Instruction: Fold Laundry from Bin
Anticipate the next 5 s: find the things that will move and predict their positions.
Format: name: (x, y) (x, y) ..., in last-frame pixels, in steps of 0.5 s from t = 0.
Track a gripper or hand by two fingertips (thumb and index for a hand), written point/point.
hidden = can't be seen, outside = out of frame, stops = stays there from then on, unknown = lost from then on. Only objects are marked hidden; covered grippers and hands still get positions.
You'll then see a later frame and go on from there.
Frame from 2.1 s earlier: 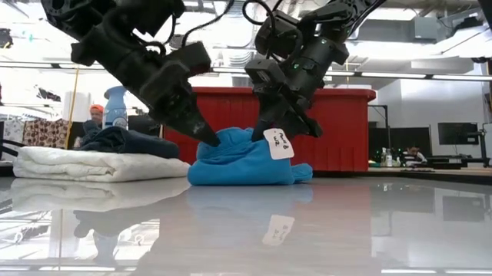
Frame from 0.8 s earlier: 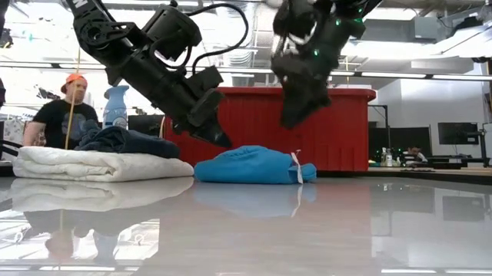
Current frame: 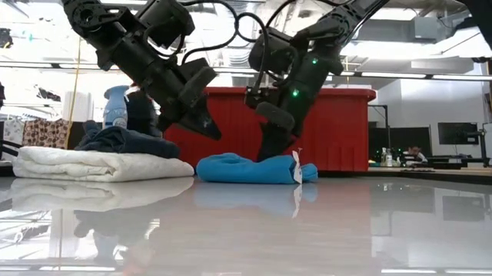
bright blue garment with white tag: (255, 169) (255, 169) (255, 169) (263, 170) (275, 170) (282, 169) (284, 169) (285, 170) (285, 171) (283, 170) (254, 142)
robot's left gripper: (221, 134)/(222, 134) (211, 150)/(222, 140) (202, 154)/(220, 141) (214, 171)/(234, 162) (227, 189)/(248, 181) (245, 184)/(246, 183) (243, 184)/(244, 184) (243, 184)/(248, 182) (244, 184)/(253, 179) (255, 186)/(255, 185) (242, 152)/(242, 152)
robot's right gripper: (257, 168)/(262, 167) (255, 127)/(260, 130) (279, 105)/(285, 110) (295, 112)/(299, 116) (311, 116)/(315, 119) (343, 137)/(353, 137) (341, 144)/(355, 149) (319, 147)/(343, 162) (307, 175)/(331, 190) (310, 190)/(312, 191) (276, 143)/(279, 146)

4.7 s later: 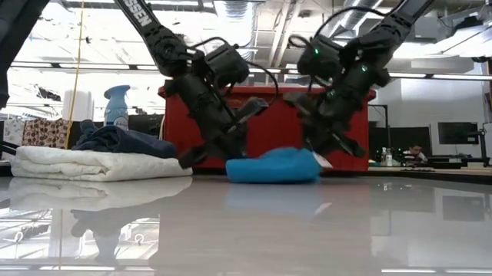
bright blue garment with white tag: (275, 166) (240, 125) (197, 90) (156, 108) (123, 124) (125, 128) (126, 128) (124, 130) stops
robot's left gripper: (253, 176)/(253, 176) (232, 131)/(232, 131) (192, 91)/(192, 91) (127, 83)/(127, 83) (104, 130)/(104, 130) (101, 124)/(112, 125) (123, 88)/(133, 82) (130, 131)/(132, 130) (129, 138)/(129, 137) stops
robot's right gripper: (301, 172)/(303, 174) (260, 119)/(262, 122) (217, 81)/(219, 83) (151, 73)/(153, 76) (142, 115)/(144, 117) (145, 132)/(157, 142) (148, 125)/(160, 136) (148, 126)/(160, 136) (163, 112)/(174, 121) (136, 112)/(141, 116) (135, 144)/(140, 148)

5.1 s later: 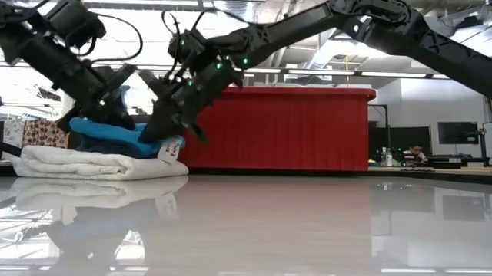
bright blue garment with white tag: (125, 133) (125, 132) (125, 131) (124, 131) (123, 132) (124, 131) (124, 131) (160, 129) (196, 126) (223, 124) (237, 123)
folded dark navy garment: (123, 147) (123, 146) (123, 146) (123, 146) (123, 146) (123, 146) (123, 146) (158, 145) (194, 145) (220, 145) (233, 144)
folded white towel: (100, 164) (100, 164) (100, 164) (100, 164) (100, 164) (100, 164) (100, 164) (137, 166) (174, 168) (203, 170) (219, 171)
robot's left gripper: (133, 130)/(134, 129) (105, 126)/(111, 124) (114, 127)/(121, 124) (110, 105)/(115, 103) (107, 130)/(107, 130) (86, 129)/(86, 129) (78, 140)/(78, 140) (87, 162)/(87, 162) (131, 180)/(131, 180) (204, 148)/(204, 148) (190, 78)/(191, 76)
robot's right gripper: (136, 139)/(141, 142) (148, 92)/(152, 96) (189, 42)/(192, 45) (178, 35)/(178, 37) (198, 10)/(199, 11) outside outside outside outside outside outside

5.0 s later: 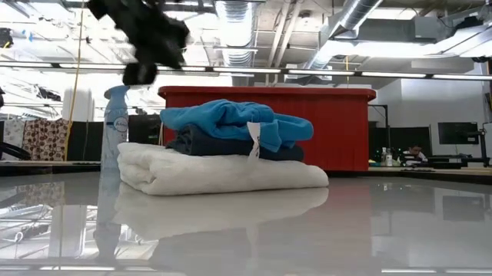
bright blue garment with white tag: (237, 123) (237, 123) (237, 123) (237, 123) (238, 123) (241, 125) (241, 123) (237, 118) (251, 74) (269, 38) (281, 2)
folded dark navy garment: (233, 144) (233, 144) (233, 144) (233, 144) (234, 145) (238, 146) (236, 145) (232, 142) (245, 100) (265, 61) (274, 19)
folded white towel: (219, 171) (219, 171) (219, 171) (219, 171) (222, 171) (230, 170) (228, 169) (226, 164) (240, 133) (255, 96) (261, 55)
robot's left gripper: (190, 78)/(191, 76) (118, 0)/outside (87, 87)/(118, 58) (97, 157)/(129, 128) (127, 181)/(156, 152) (157, 179)/(182, 156) (179, 187)/(191, 176) (191, 164)/(194, 162) (219, 120)/(221, 117) (244, 81)/(245, 79) (256, 38)/(256, 36)
robot's right gripper: outside (325, 45)/(333, 63) (284, 114)/(296, 135) (273, 139)/(286, 157) (274, 146)/(287, 159) (264, 170)/(280, 185) (255, 177)/(266, 188) (250, 158)/(254, 163) (249, 128)/(253, 133) (260, 97)/(263, 101) (265, 56)/(268, 60)

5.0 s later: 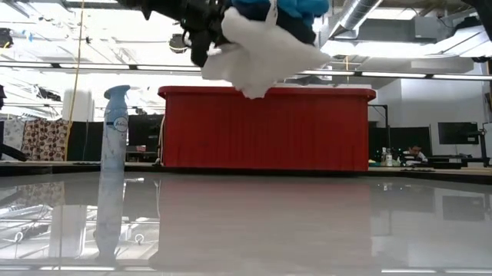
bright blue garment with white tag: (281, 2) (261, 20) hidden hidden hidden hidden hidden hidden hidden hidden hidden
folded dark navy garment: (274, 19) (256, 38) hidden hidden hidden hidden hidden hidden hidden hidden hidden
folded white towel: (261, 55) (252, 61) hidden hidden hidden hidden hidden hidden hidden hidden hidden
hand on the left: outside outside outside outside (106, 104)/(187, 34) (102, 85)/(173, 15) outside outside outside outside outside
hand on the right: outside outside outside outside (475, 86)/(417, 9) (482, 72)/(419, 2) outside outside outside outside outside
robot's left gripper: (256, 38)/(256, 36) (240, 40)/(241, 38) (239, 75)/(240, 73) (246, 132)/(247, 131) (233, 155)/(236, 153) (229, 154)/(237, 147) (232, 129)/(239, 121) (242, 76)/(246, 65) outside outside outside
robot's right gripper: (265, 56)/(268, 60) (258, 48)/(261, 51) (255, 71)/(257, 74) (259, 131)/(261, 134) (270, 154)/(273, 156) (275, 152)/(287, 163) (274, 127)/(285, 137) (283, 67)/(292, 79) outside outside outside

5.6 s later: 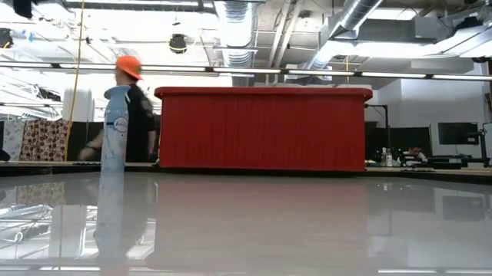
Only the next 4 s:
robot's left gripper: outside (124, 34)/(122, 14) (134, 50)/(132, 31) (134, 78)/(134, 60) (132, 77)/(130, 59) (129, 75)/(121, 51) (128, 81)/(121, 57) stops
robot's right gripper: outside outside outside/(390, 25) (399, 38)/(382, 63) (400, 64)/(383, 82) (398, 69)/(382, 86) stops

